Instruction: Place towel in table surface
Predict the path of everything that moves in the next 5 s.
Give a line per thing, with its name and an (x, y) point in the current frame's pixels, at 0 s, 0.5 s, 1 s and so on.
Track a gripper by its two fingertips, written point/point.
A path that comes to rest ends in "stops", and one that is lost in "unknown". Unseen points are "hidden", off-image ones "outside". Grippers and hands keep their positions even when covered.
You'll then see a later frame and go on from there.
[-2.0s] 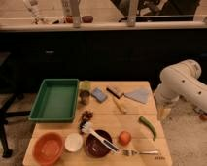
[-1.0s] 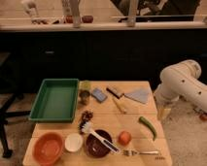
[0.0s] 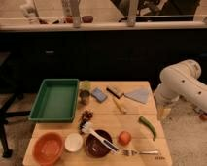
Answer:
robot's right gripper: (161, 119)/(154, 96) (158, 117)/(155, 95) (148, 109)/(145, 90) (142, 107)/(141, 88) (141, 105)/(141, 87) (141, 105)/(141, 89) (141, 105)/(143, 90) (141, 106)/(142, 91) (140, 106)/(141, 92) (140, 105)/(139, 95) (140, 100)/(139, 99)

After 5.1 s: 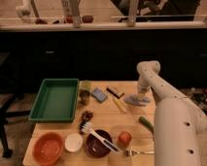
gray-blue towel: (137, 100) (139, 97) (134, 97) (124, 102) (114, 107) (113, 108) (114, 108) (115, 110) (113, 112) (110, 115) (107, 118)
robot's right gripper: (140, 100)/(140, 99) (141, 95)/(141, 94) (140, 94)/(140, 93) (128, 98)/(128, 97) (117, 103)/(117, 102) (116, 105)/(116, 104) (118, 107)/(117, 106) (119, 109)/(119, 108) (118, 111)/(118, 110) (115, 113)/(115, 112) (110, 115)/(110, 114)

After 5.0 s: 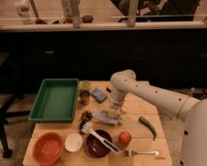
gray-blue towel: (107, 118) (107, 118) (107, 118) (107, 119) (107, 119) (107, 119) (107, 122) stops
robot's right gripper: (110, 115)/(110, 114) (110, 117)/(110, 115) (110, 117)/(110, 115) (110, 117)/(110, 115) (110, 120)/(110, 113) (110, 124)/(110, 108) stops

